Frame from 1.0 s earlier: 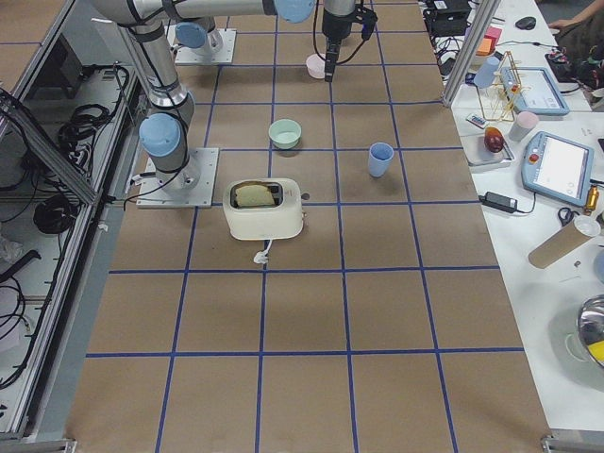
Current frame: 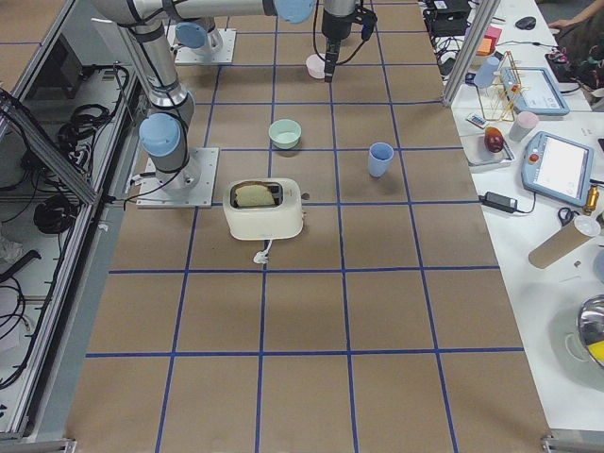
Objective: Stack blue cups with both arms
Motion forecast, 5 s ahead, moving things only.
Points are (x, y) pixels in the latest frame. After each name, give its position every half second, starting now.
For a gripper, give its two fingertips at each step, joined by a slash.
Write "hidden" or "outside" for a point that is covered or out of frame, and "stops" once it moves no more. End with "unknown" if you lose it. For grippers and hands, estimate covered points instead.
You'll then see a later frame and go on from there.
blue cup: (379, 160) (379, 160) (379, 160) (379, 160) (379, 160) (379, 160) (379, 160) (378, 160) (377, 160) (377, 156) (376, 145)
blue cup: hidden hidden hidden hidden hidden hidden (350, 27) (353, 47) (354, 65) hidden hidden
right gripper: (328, 82)/(328, 76) (333, 87)/(333, 81) (338, 92)/(338, 86) (343, 97)/(343, 91) (357, 120)/(357, 114) (372, 144)/(372, 137) (385, 165)/(385, 159) (382, 169)/(382, 162) (379, 170)/(379, 164) (378, 164)/(379, 159) (375, 151)/(377, 146)
left gripper: outside outside outside outside outside outside (353, 28)/(353, 23) (357, 48)/(356, 43) (359, 68)/(358, 63) (361, 78)/(360, 73) (362, 85)/(361, 80)

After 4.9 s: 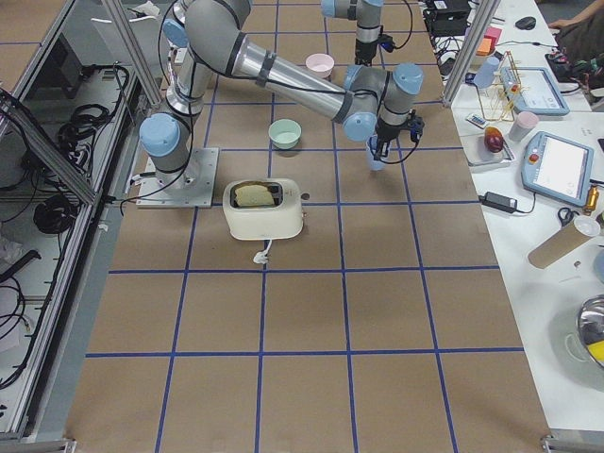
blue cup: (377, 154) (374, 118) (371, 82) (369, 69) (368, 64) (367, 67) (366, 71) (366, 75) (365, 79) stops
right gripper: (377, 160)/(378, 155) (371, 125)/(374, 120) (366, 90)/(369, 84) (364, 75)/(367, 70) (362, 67)/(366, 63) (362, 69)/(366, 66) (362, 72)/(366, 69) (365, 78)/(367, 73) (367, 83)/(368, 77) (361, 87)/(361, 81) (340, 88)/(341, 82)

